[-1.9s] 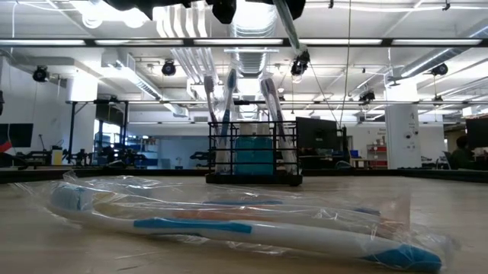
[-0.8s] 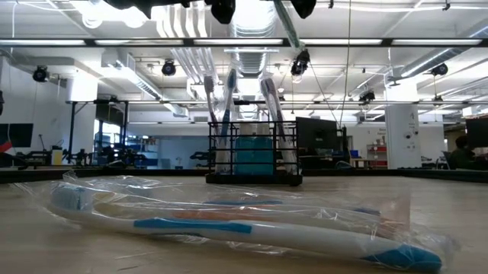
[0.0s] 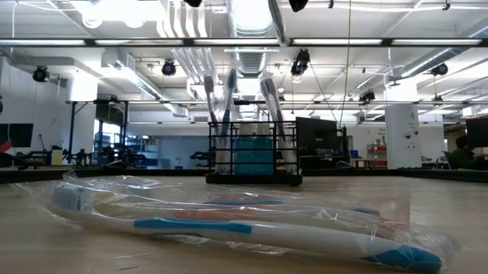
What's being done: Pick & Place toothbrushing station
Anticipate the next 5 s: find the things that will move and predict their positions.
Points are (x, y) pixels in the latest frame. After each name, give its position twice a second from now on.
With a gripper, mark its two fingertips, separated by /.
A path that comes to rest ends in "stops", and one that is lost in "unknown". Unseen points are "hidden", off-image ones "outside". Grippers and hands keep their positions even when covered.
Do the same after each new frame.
wrapped green and white toothbrush: (273, 5) (290, 32) (293, 60) (286, 89) (284, 107) (283, 114) (281, 119) (280, 124) stops
robot's left gripper: outside (168, 1)/outside (143, 20)/(143, 20) (143, 24)/(143, 23) (143, 31)/(143, 31) (143, 30)/(143, 30) (143, 29)/(143, 29) (143, 29)/(143, 28) (130, 22)/(129, 21) (129, 21)/(129, 21) (129, 31)/(129, 31)
robot's right gripper: outside (276, 12)/(276, 12) (284, 61)/(285, 61) (274, 83)/(274, 83) (271, 101)/(271, 101) (272, 115)/(273, 115) (267, 107)/(273, 109) (272, 72)/(282, 78) outside/(339, 4) (376, 12)/(376, 12) (386, 16)/(386, 16)

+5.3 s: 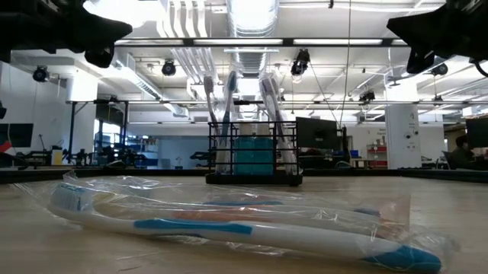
wrapped blue and white toothbrush: (250, 205) (250, 205) (250, 205) (250, 205) (250, 205) (250, 205) (250, 205) (249, 183) (246, 72) (238, 8) (222, 14)
robot's left gripper: (132, 36)/(132, 36) (134, 49)/(134, 49) (133, 54)/(132, 54) (133, 54)/(132, 54) (133, 54)/(132, 54) (133, 54)/(132, 54) (133, 54)/(133, 53) (133, 53)/(133, 53) (130, 42)/(130, 42) (139, 32)/(138, 31) (157, 32)/(151, 24)
robot's right gripper: (388, 23)/(388, 23) (383, 36)/(383, 36) (347, 22)/(347, 22) (273, 10)/(273, 11) (220, 41)/(225, 53) (214, 154)/(227, 159) (236, 193)/(243, 188) (244, 200)/(246, 197) (232, 55)/(232, 55) outside (229, 8)/(229, 8)

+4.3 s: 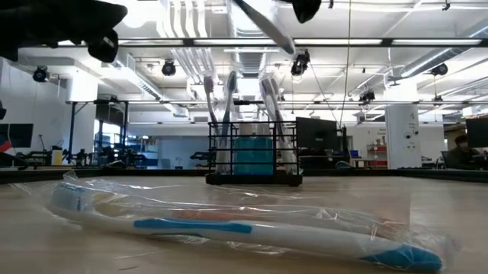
wrapped blue and white toothbrush: (244, 6) (228, 12) (212, 17) (200, 21) (198, 18) (183, 6) (148, 7) (130, 12) (144, 28) (192, 51) (215, 74)
robot's left gripper: (130, 22)/(129, 21) (149, 36)/(146, 32) (178, 26)/(171, 14) (195, 15)/(189, 2) outside outside outside outside (143, 16)/(142, 15) (193, 39)/(192, 38) (219, 54)/(219, 53)
robot's right gripper: outside outside (212, 27)/(212, 27) (205, 18)/(205, 18) (205, 16)/(205, 16) (218, 4)/(219, 5) outside outside (390, 17)/(390, 17) (389, 20)/(389, 20) (388, 22)/(388, 22)

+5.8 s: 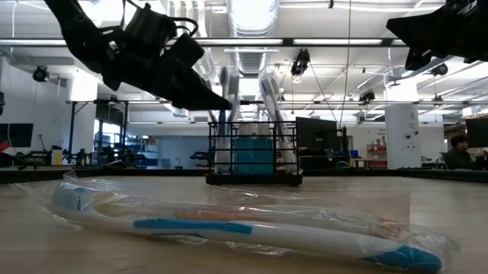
robot's left gripper: (227, 100)/(227, 100) (228, 106)/(228, 106) (227, 96)/(225, 94) (216, 72)/(214, 64) (181, 23)/(172, 11) (139, 32)/(138, 32) (127, 50)/(127, 50) (128, 64)/(128, 64) (130, 67)/(130, 67) (130, 67)/(130, 67) (129, 73)/(129, 72)
robot's right gripper: (387, 24)/(387, 24) (387, 24)/(387, 24) (387, 24)/(387, 24) (388, 23)/(388, 23) (388, 23)/(388, 23) (387, 24)/(387, 24) (385, 28)/(385, 28) (370, 24)/(370, 24) (316, 31)/(316, 31) (260, 59)/(260, 59) (262, 133)/(257, 150)

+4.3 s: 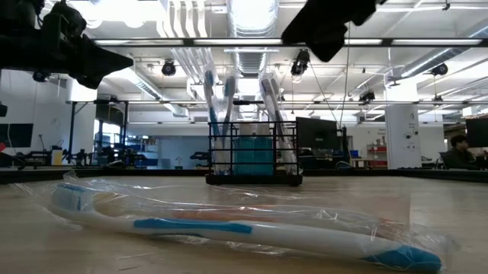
wrapped orange and white toothbrush: (242, 215) (242, 215) (242, 215) (242, 215) (226, 208) (232, 156) (304, 49) (356, 12) (396, 21) (364, 16) (332, 10)
wrapped turquoise and white toothbrush: (244, 230) (244, 230) (244, 230) (244, 230) (181, 235) (156, 237) stops
robot's left gripper: (130, 67)/(130, 66) (130, 71)/(129, 70) (129, 72)/(129, 72) (129, 72)/(129, 72) (129, 72)/(129, 72) (129, 71)/(129, 71) (128, 70)/(128, 69) (128, 66)/(128, 66) (130, 57)/(129, 57) (137, 41)/(137, 40) (177, 27)/(176, 26)
robot's right gripper: (284, 38)/(284, 38) (233, 81)/(234, 93) (255, 177)/(249, 193) (261, 214)/(256, 213) (268, 225)/(266, 224) (256, 145)/(255, 145) outside outside (393, 22)/(392, 23) (383, 29)/(382, 30) (354, 11)/(354, 12)

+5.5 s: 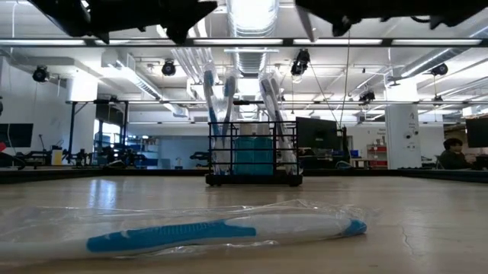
wrapped orange and white toothbrush: (300, 5) (251, 17) (235, 14) (233, 14) (196, 20) (160, 27) (127, 35) (124, 43) (124, 45) (169, 31) (223, 50)
robot's left gripper: (210, 5)/outside (224, 11)/outside (226, 4)/outside outside outside (167, 9)/(167, 8) (130, 32)/(130, 31) (125, 40)/(124, 39) (125, 46)/(125, 45) (167, 18)/(167, 17) (221, 40)/(221, 40)
robot's right gripper: outside/(296, 1) (249, 18)/(249, 19) (234, 17)/(235, 18) (231, 16)/(231, 16) (237, 8)/(237, 13) outside outside (392, 6)/(392, 6) (388, 20)/(388, 20) (387, 21)/(387, 21) (386, 25)/(386, 25)

